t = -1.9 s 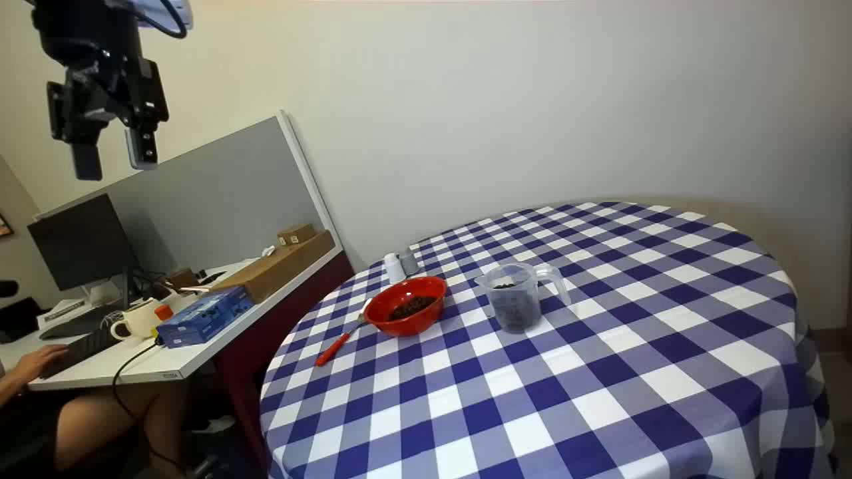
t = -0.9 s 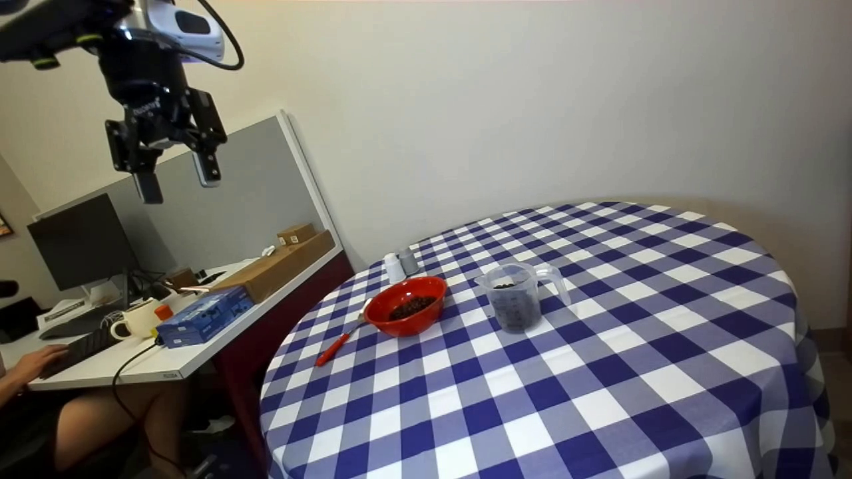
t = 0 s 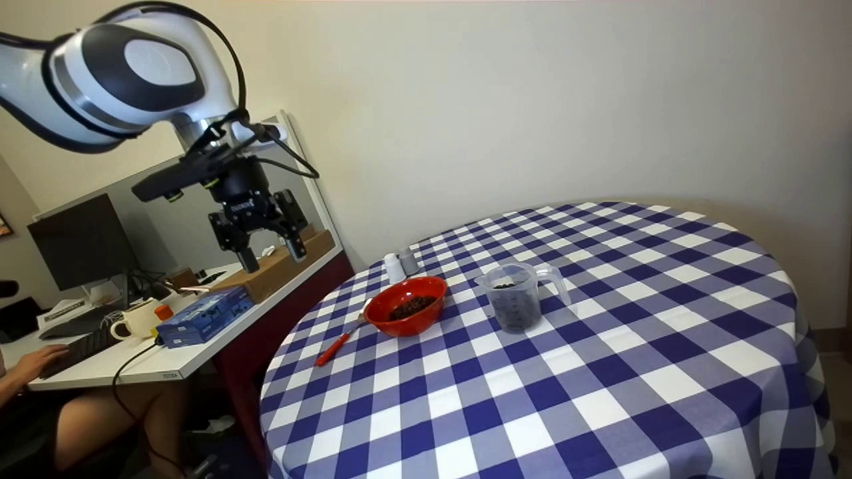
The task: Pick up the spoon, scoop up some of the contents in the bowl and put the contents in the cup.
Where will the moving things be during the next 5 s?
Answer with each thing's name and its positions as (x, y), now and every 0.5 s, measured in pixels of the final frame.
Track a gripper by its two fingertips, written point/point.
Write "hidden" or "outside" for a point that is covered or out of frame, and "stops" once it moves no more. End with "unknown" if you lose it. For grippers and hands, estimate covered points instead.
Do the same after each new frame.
gripper: (301, 261)/(258, 271) (315, 296)/(274, 302) (328, 316)/(289, 320) (333, 329)/(298, 332) (344, 346)/(310, 347) (343, 360)/(309, 361) (334, 363)/(320, 364) (327, 363)/(326, 363) (334, 360)/(323, 361) (345, 355)/(315, 357) (340, 357)/(324, 359)

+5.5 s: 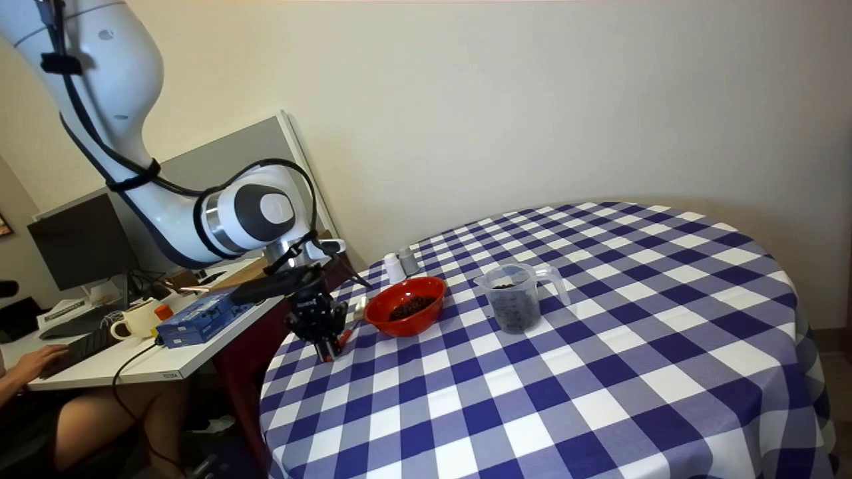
metal spoon with red handle: (346, 330) (339, 302) (332, 274) (368, 269) (402, 274) (410, 288) (406, 300) (399, 308) (386, 318) (368, 323) (354, 320)
red bowl of dark beans: (406, 307) (406, 307) (406, 307) (406, 307) (406, 307) (406, 307) (406, 307) (406, 307) (402, 310) (384, 317) (378, 317)
gripper: (336, 357)/(327, 359) (316, 341)/(308, 342) (316, 293)/(307, 295) (354, 278)/(345, 283) (390, 272)/(381, 279) (399, 281)/(390, 290) (395, 292)/(386, 301) (392, 301)/(383, 310) (379, 315)/(370, 324) (346, 328)/(336, 334) (335, 326)/(325, 328)

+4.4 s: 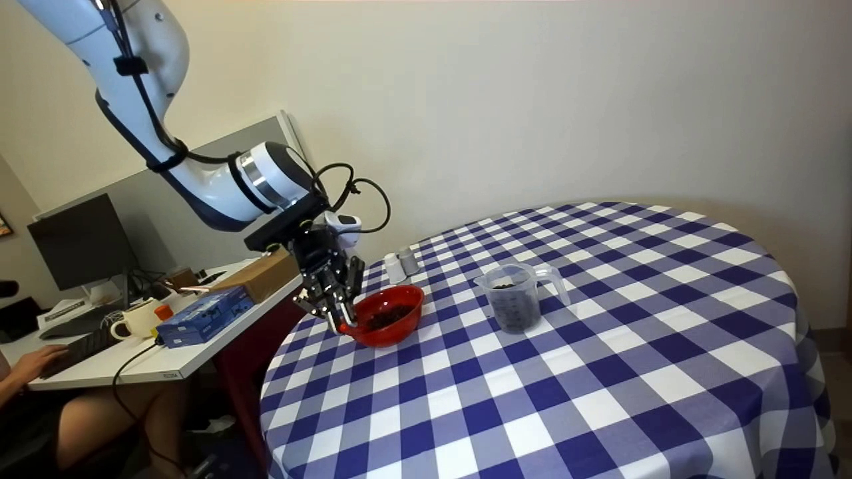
metal spoon with red handle: (371, 323) (355, 321) (353, 314) (353, 303) (354, 293) (356, 284) (372, 271) (399, 259) (426, 247) (449, 244) (463, 252)
gripper: (353, 326)/(343, 333) (335, 327)/(325, 330) (335, 319)/(326, 321) (333, 310)/(324, 311) (333, 302)/(323, 304) (333, 299)/(324, 301) (349, 277)/(339, 278) (379, 263)/(370, 264) (404, 260)/(394, 261) (423, 257)/(413, 257) (434, 268)/(423, 268)

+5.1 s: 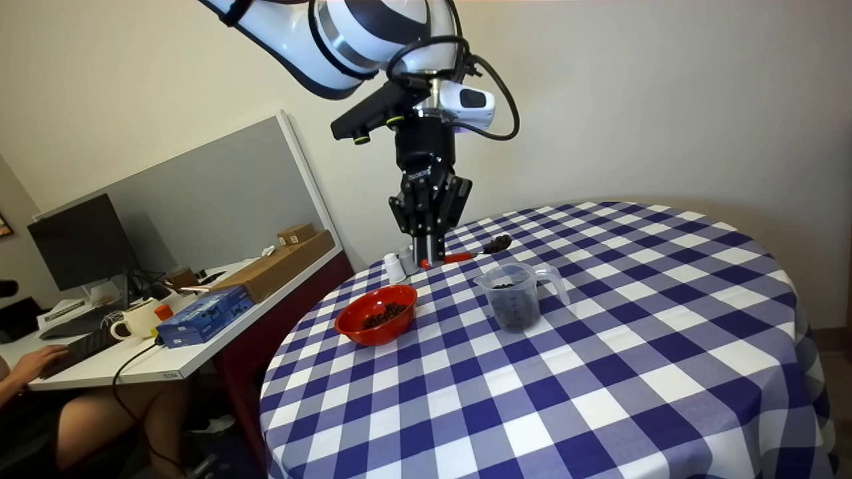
metal spoon with red handle: (466, 255) (476, 259) (483, 255) (494, 244) (501, 238) (496, 235) (419, 241) (364, 260) (369, 277) (394, 291) (424, 302)
gripper: (437, 270)/(426, 271) (447, 272)/(436, 275) (458, 265)/(447, 272) (472, 252)/(463, 261) (482, 243)/(473, 254) (478, 243)/(470, 255) (402, 245)/(392, 253) (346, 260)/(336, 265) (346, 289)/(336, 293) (381, 285)/(371, 288) (411, 308)/(401, 310)

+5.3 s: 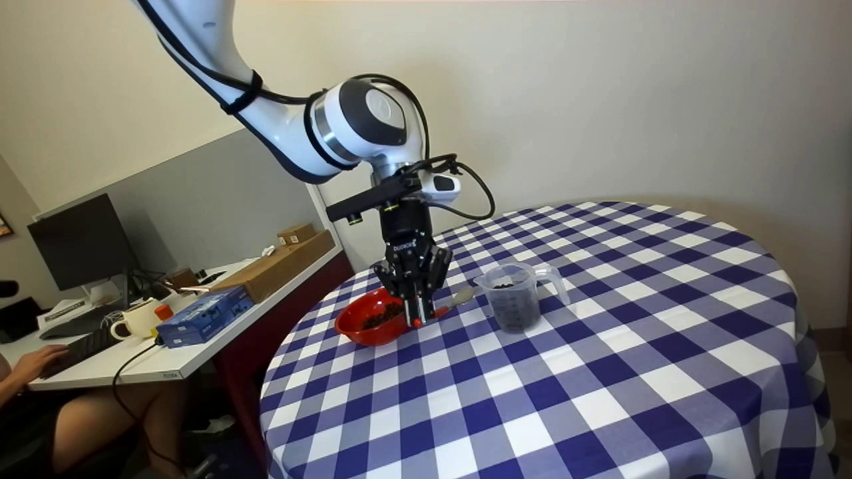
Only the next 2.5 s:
metal spoon with red handle: (445, 310) (451, 322) stops
gripper: (428, 326)/(417, 328) (437, 348)/(426, 349) (442, 364)/(431, 365) (449, 360)/(420, 361) (433, 285)/(390, 287) (403, 203)/(359, 213)

